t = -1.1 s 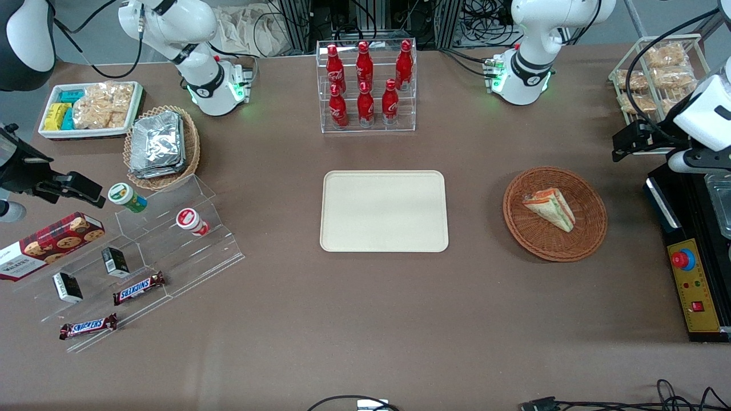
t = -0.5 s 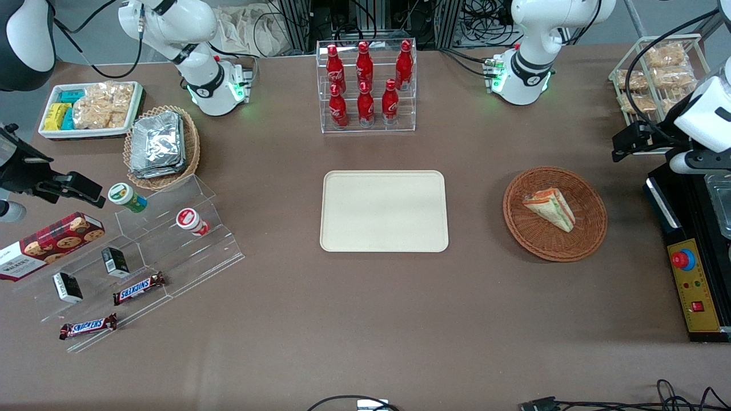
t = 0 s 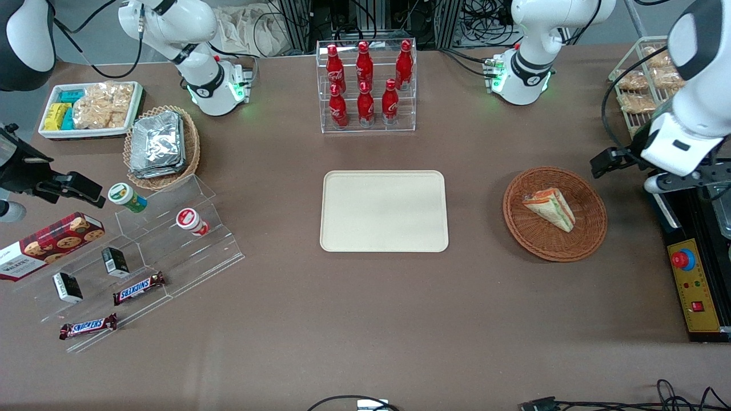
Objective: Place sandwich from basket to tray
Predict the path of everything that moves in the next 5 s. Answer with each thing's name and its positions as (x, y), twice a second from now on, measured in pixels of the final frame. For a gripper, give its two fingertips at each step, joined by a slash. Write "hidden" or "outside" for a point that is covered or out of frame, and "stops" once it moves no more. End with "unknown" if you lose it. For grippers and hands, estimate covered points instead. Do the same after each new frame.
wrapped triangular sandwich: (552, 208) (552, 208) (552, 208) (552, 208) (552, 208) (552, 208) (552, 206) (552, 201) (552, 197) (538, 194) (495, 196)
gripper: (597, 173)/(639, 166) (568, 184)/(602, 172) (554, 197)/(581, 182) (544, 211)/(568, 196) (538, 209)/(561, 195) (537, 208)/(556, 196) (544, 205)/(548, 202) (556, 188)/(561, 186) (564, 176)/(571, 176) (534, 175)/(541, 177) (493, 177)/(500, 179)

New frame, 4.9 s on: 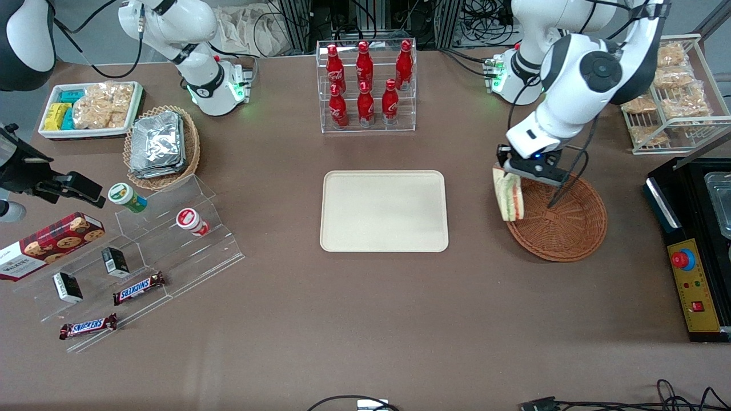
wrapped triangular sandwich: (508, 193) (449, 207) (429, 215) (419, 213) stops
gripper: (505, 175)/(512, 177) (447, 186)/(453, 188) (425, 195)/(432, 197) (415, 195)/(421, 198) (414, 197)/(421, 199) (408, 193)/(427, 200) (404, 196)/(434, 204) (434, 210)/(468, 213) (509, 216)/(547, 213) (541, 219)/(581, 214) (560, 217)/(599, 211)

